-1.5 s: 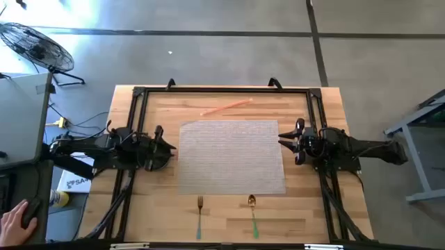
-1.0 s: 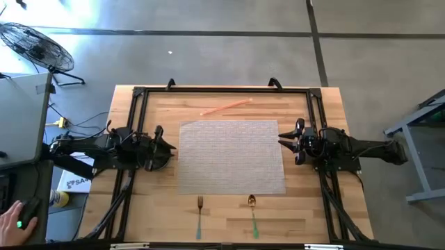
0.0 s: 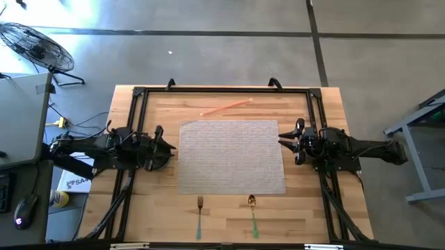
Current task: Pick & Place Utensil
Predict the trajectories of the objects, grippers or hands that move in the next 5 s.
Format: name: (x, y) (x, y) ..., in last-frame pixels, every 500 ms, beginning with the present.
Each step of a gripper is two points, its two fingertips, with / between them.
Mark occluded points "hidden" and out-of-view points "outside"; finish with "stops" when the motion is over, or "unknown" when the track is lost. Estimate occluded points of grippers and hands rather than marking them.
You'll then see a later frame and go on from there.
robot's left gripper: (177, 150)/(175, 156) (176, 150)/(175, 155) (175, 146)/(173, 151) (174, 154)/(171, 159) (183, 160)/(181, 165) (173, 178)/(173, 183) (159, 168)/(161, 173) (163, 160)/(169, 169) (163, 158)/(170, 167) (166, 163)/(170, 167) (167, 164)/(168, 165)

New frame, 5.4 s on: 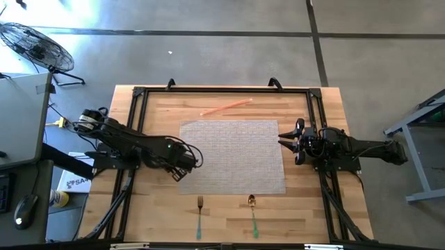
black bowl: (157, 152) (182, 150) (207, 148) (232, 147) stops
robot's left gripper: (168, 164)/(168, 164) (184, 160)/(184, 160) (209, 165)/(209, 165) (223, 160)/(223, 160) (223, 161)/(223, 161) (222, 162)/(222, 162) (224, 160)/(222, 164) (223, 157)/(221, 165) (210, 181)/(208, 190) (198, 200)/(200, 210) (191, 208)/(197, 215)

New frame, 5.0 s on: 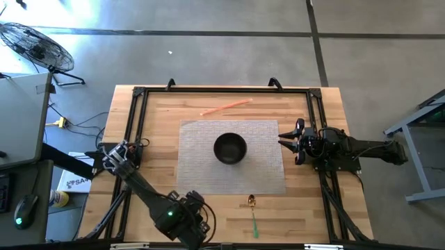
blue-handled fork: hidden hidden hidden (200, 217) (197, 216) (196, 215) (197, 210) (201, 193) (206, 175) (212, 160) (218, 146)
robot's left gripper: (191, 208)/(197, 215) (193, 208)/(201, 212) (196, 210)/(204, 213) (196, 213)/(203, 216) (196, 211)/(197, 212) (196, 212)/(196, 212) (201, 208)/(201, 208) (207, 190)/(207, 190) (210, 170)/(210, 170) (215, 154)/(215, 154) (222, 144)/(222, 144)

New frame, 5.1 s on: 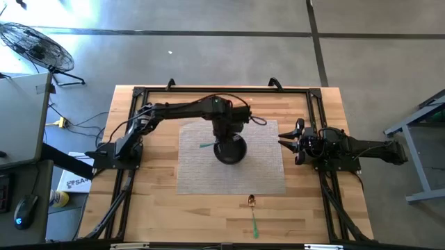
robot's left gripper: (224, 141)/(224, 141) (230, 144)/(230, 144) (229, 146)/(229, 146) (229, 146)/(229, 148) (227, 147)/(227, 148) (217, 172)/(216, 174) (197, 157)/(197, 159) (202, 146)/(202, 148) (196, 129)/(196, 131) (194, 125)/(194, 127) (194, 125)/(194, 127)
robot's right gripper: (278, 141)/(278, 136) (278, 141)/(278, 136) (278, 141)/(278, 137) (278, 141)/(278, 137) (278, 141)/(278, 137) (278, 141)/(278, 137) (278, 141)/(278, 137) (278, 141)/(278, 137) (285, 129)/(285, 125) (275, 122)/(276, 118) (284, 133)/(288, 131)

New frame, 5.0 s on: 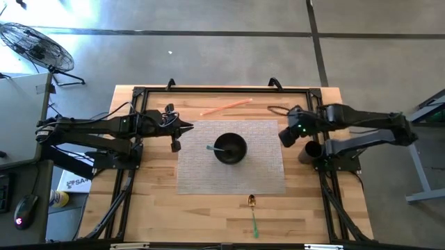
black cup: (309, 153) (309, 153) (309, 153) (309, 153) (308, 153) (308, 153) (302, 145) (286, 127) (275, 122) (269, 122) (268, 122)
robot's right gripper: (284, 133)/(288, 131) (295, 148)/(300, 146) (305, 149)/(308, 148) (305, 152)/(309, 151) (302, 151)/(305, 150) (302, 154)/(305, 153) (301, 150)/(301, 150) (283, 135)/(283, 135) (272, 125)/(272, 125) (268, 127)/(268, 126) (267, 127)/(267, 127)

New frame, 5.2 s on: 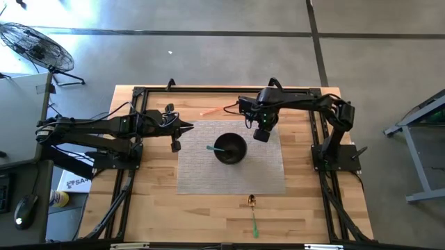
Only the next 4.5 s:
robot's right gripper: (267, 128)/(267, 127) (267, 130)/(268, 126) (271, 132)/(274, 126) (271, 130)/(274, 124) (266, 149)/(272, 145) (249, 179)/(255, 175) (245, 210)/(251, 207) (248, 215)/(254, 213) (249, 213)/(255, 211) (253, 214)/(255, 213)

